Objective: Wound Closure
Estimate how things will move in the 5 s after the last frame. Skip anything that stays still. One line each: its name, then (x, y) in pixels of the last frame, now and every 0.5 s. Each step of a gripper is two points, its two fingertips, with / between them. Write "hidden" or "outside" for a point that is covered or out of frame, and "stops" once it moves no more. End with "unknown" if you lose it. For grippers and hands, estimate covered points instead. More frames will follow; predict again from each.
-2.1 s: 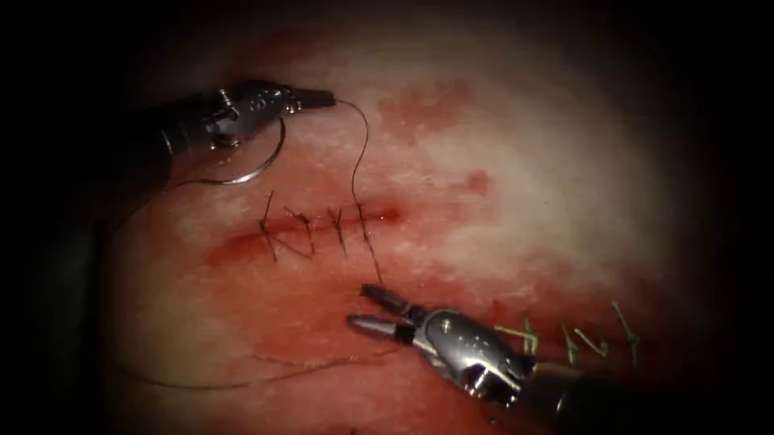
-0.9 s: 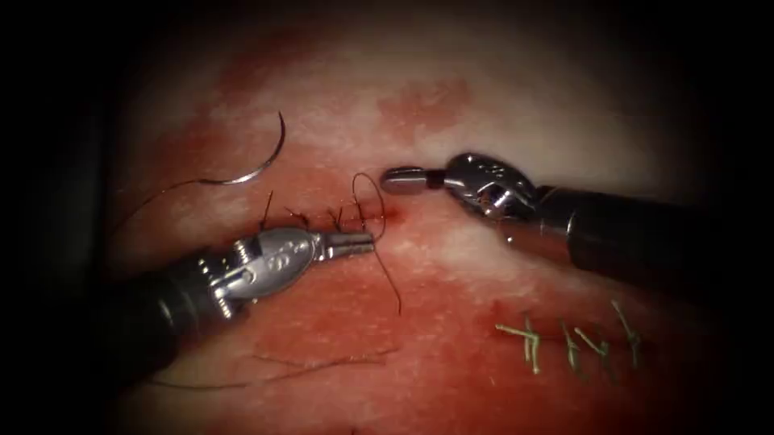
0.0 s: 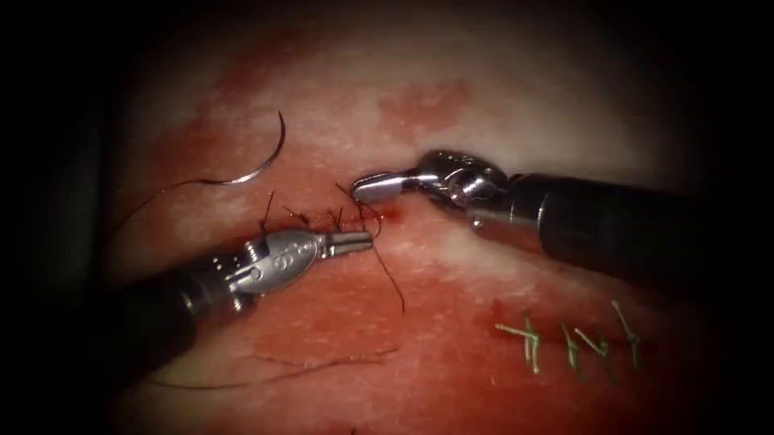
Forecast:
left gripper: (371, 236)/(373, 245) (370, 234)/(371, 244) (368, 225)/(369, 234) (366, 215)/(368, 225) (364, 218)/(365, 228) (365, 221)/(366, 230) (368, 226)/(369, 235) (370, 232)/(371, 241) (372, 238)/(373, 248) (374, 232)/(375, 242) (375, 223)/(377, 233)
right gripper: (354, 186)/(353, 193) (348, 191)/(346, 197) (346, 195)/(344, 200) (345, 199)/(342, 203) (337, 220)/(333, 218) (330, 233)/(326, 230) (341, 240)/(336, 238) (358, 253)/(351, 251) (375, 265)/(367, 263) (380, 262)/(371, 261) (382, 255)/(373, 254)

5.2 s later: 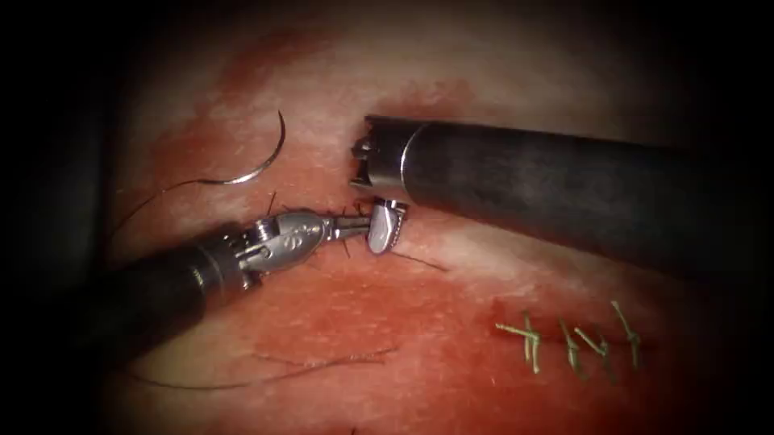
black suture thread: (375, 225) (371, 229) (368, 233) (368, 235) (368, 241) (367, 250) (363, 250) (360, 248) (359, 248) (364, 248) (362, 228)
left gripper: (376, 220)/(377, 230) (372, 224)/(374, 233) (369, 227)/(370, 237) (369, 252)/(369, 262) (372, 290)/(372, 299) (375, 329)/(375, 338) (374, 337)/(374, 347) (377, 347)/(377, 358) (379, 355)/(380, 366) (380, 359)/(381, 370) (338, 297)/(339, 308)
right gripper: (383, 253)/(374, 251) (383, 269)/(376, 268) (383, 285)/(377, 285) (377, 229)/(371, 227) (370, 196)/(365, 193) (365, 194)/(360, 190) (357, 180)/(352, 178) (342, 165)/(337, 163) (337, 159)/(333, 156) (336, 135)/(360, 172) (400, 143)/(422, 196)

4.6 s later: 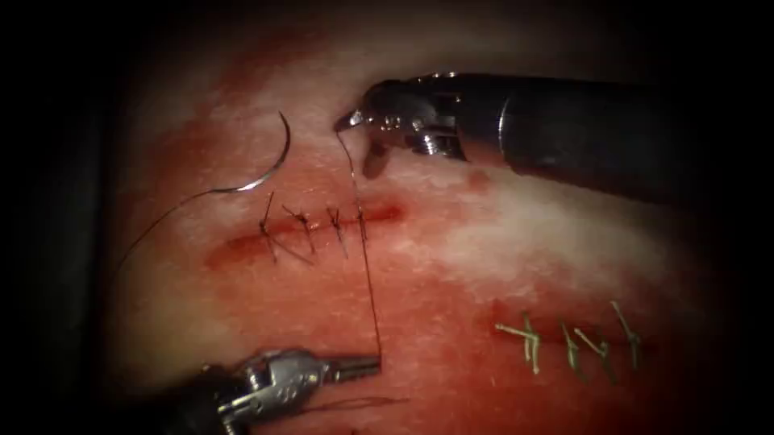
black suture thread: (365, 248) (362, 224) (360, 210) (362, 208) (363, 205) (363, 193) (363, 193) (364, 195) (371, 196) (373, 203) (368, 211)
left gripper: (380, 360)/(381, 371) (328, 282)/(329, 292) (308, 225)/(311, 237) (323, 205)/(325, 216) (337, 185)/(339, 196) (360, 172)/(362, 181) (360, 180)/(362, 190) (358, 184)/(358, 193) (354, 181)/(354, 192) (361, 195)/(361, 206) (373, 266)/(374, 279)
right gripper: (335, 128)/(369, 178) (416, 146)/(435, 201) (380, 169)/(382, 197) (377, 179)/(377, 206) (374, 188)/(371, 215) (364, 181)/(358, 211) (352, 192)/(346, 221) (359, 186)/(348, 240) (376, 201)/(369, 258) (379, 201)/(375, 260) (379, 199)/(376, 247)

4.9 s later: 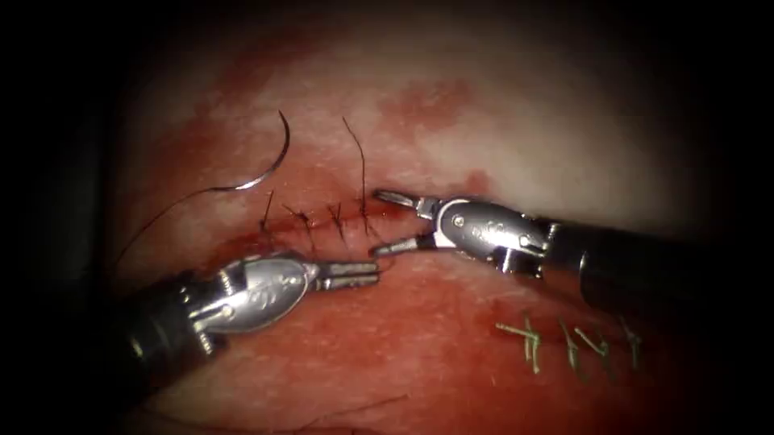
black suture thread: (369, 210) (366, 214) (366, 205) (365, 212) (364, 213) (368, 192) stops
left gripper: (377, 267)/(379, 280) (354, 262)/(357, 274) (356, 247)/(357, 259) (339, 243)/(342, 256) (346, 242)/(347, 254) (361, 180)/(361, 192) (362, 167)/(362, 178) (358, 171)/(359, 182) (353, 181)/(353, 190) (351, 188)/(352, 199) (362, 201)/(363, 211)
right gripper: (374, 193)/(370, 251) (400, 220)/(400, 230) (397, 198)/(395, 208) (395, 184)/(394, 238) (385, 183)/(384, 204) (366, 195)/(364, 206) (354, 198)/(353, 208) (344, 196)/(342, 206) (335, 188)/(331, 196) (335, 173)/(330, 182) (343, 170)/(339, 180)

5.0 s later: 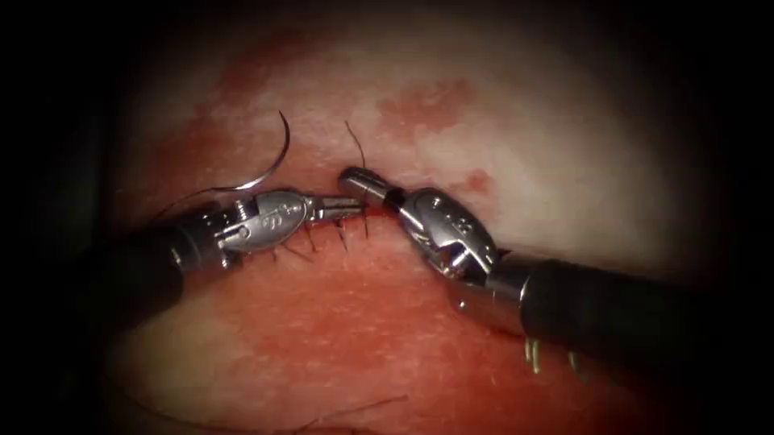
left gripper: (362, 201)/(363, 211) (361, 197)/(362, 208) (361, 195)/(362, 206) (362, 196)/(363, 207) (368, 191)/(369, 201) (373, 187)/(374, 198) (376, 186)/(376, 197) (368, 187)/(368, 198) (365, 193)/(366, 204) (346, 192)/(346, 202) (337, 177)/(337, 188)
right gripper: (343, 170)/(339, 180) (345, 163)/(339, 172) (346, 152)/(334, 168) (349, 140)/(324, 169) (356, 134)/(328, 157) (360, 129)/(330, 148) (358, 128)/(329, 145) (348, 128)/(324, 140) (343, 130)/(334, 136) (341, 158)/(335, 162) (348, 186)/(342, 191)

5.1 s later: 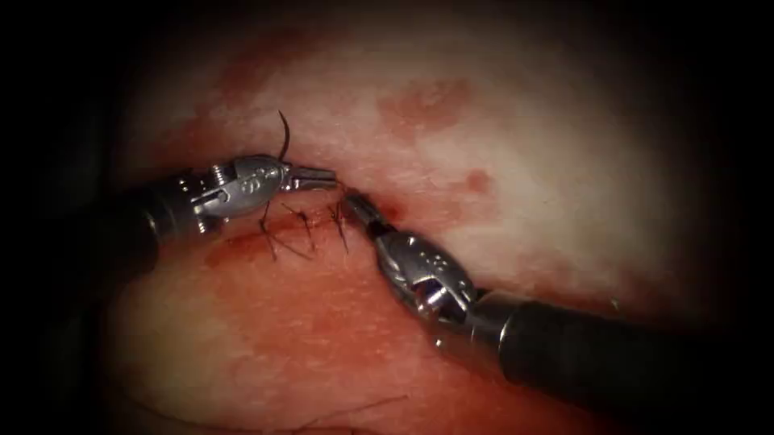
left gripper: (336, 174)/(336, 185) (335, 143)/(336, 152) (336, 115)/(336, 124) (325, 99)/(326, 109) (317, 101)/(317, 110) (314, 102)/(315, 112) (318, 113)/(321, 122) (324, 127)/(327, 138) (332, 134)/(335, 146) (338, 138)/(341, 152) (347, 141)/(348, 155)
right gripper: (350, 191)/(343, 197) (359, 215)/(352, 221) (376, 232)/(368, 238) (374, 243)/(365, 250) (373, 254)/(364, 260) (384, 254)/(372, 271) (435, 220)/(407, 272) (422, 160)/(402, 211) (376, 134)/(361, 180) (341, 139)/(324, 185) (327, 143)/(300, 188)

